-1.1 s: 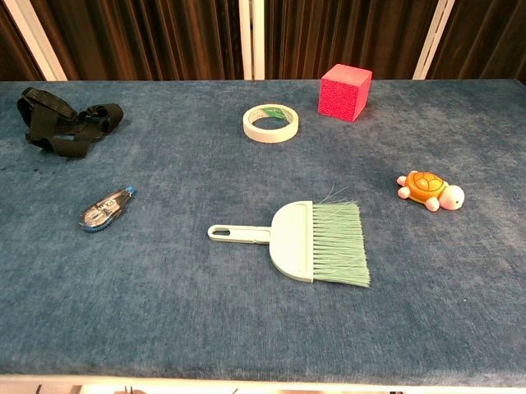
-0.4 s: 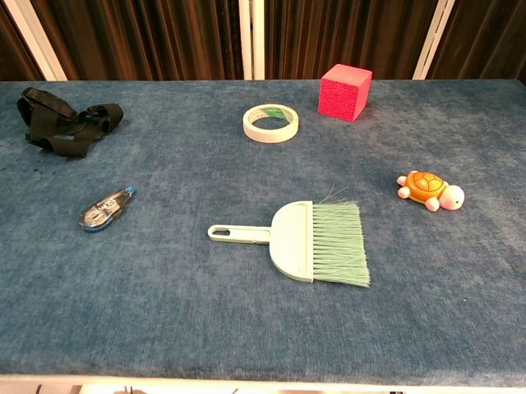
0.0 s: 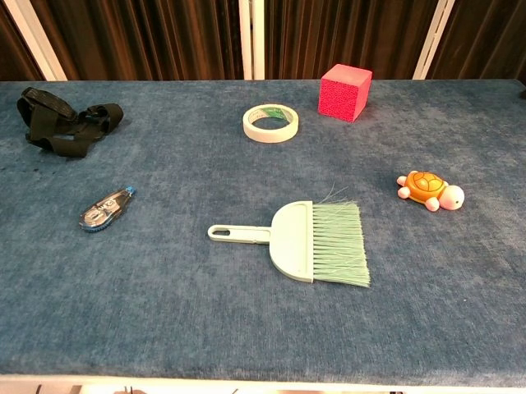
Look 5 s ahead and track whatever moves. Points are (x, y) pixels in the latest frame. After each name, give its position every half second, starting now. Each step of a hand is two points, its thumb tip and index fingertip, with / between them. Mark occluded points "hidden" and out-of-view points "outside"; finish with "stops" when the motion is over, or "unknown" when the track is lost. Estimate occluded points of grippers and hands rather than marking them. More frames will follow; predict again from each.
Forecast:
orange and pink toy turtle: (431, 190) (431, 190) (427, 190) (418, 188) (416, 181) (427, 194) (427, 194) (420, 186) (421, 185) (428, 193) (421, 187)
right robot hand: outside (477, 199)/(441, 116) (451, 201)/(421, 152) (438, 198)/(421, 171) (442, 179)/(430, 169) (463, 202)/(429, 152) (447, 205)/(412, 150) (428, 195)/(421, 175) (429, 195)/(420, 173) (438, 204)/(420, 179) (432, 198)/(415, 173)

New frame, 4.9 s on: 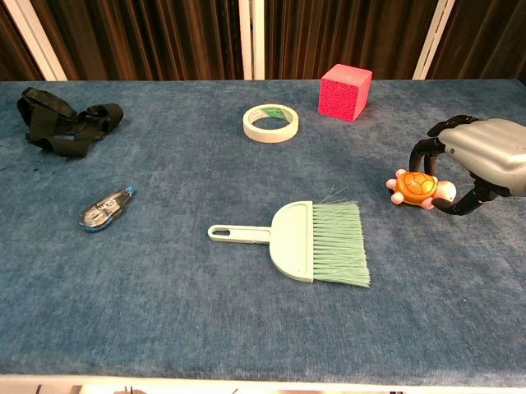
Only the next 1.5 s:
orange and pink toy turtle: (421, 189) (422, 178) (444, 196) (442, 196)
right robot hand: (432, 201)/(413, 174) (429, 187)/(422, 167) (456, 211)/(439, 181) outside

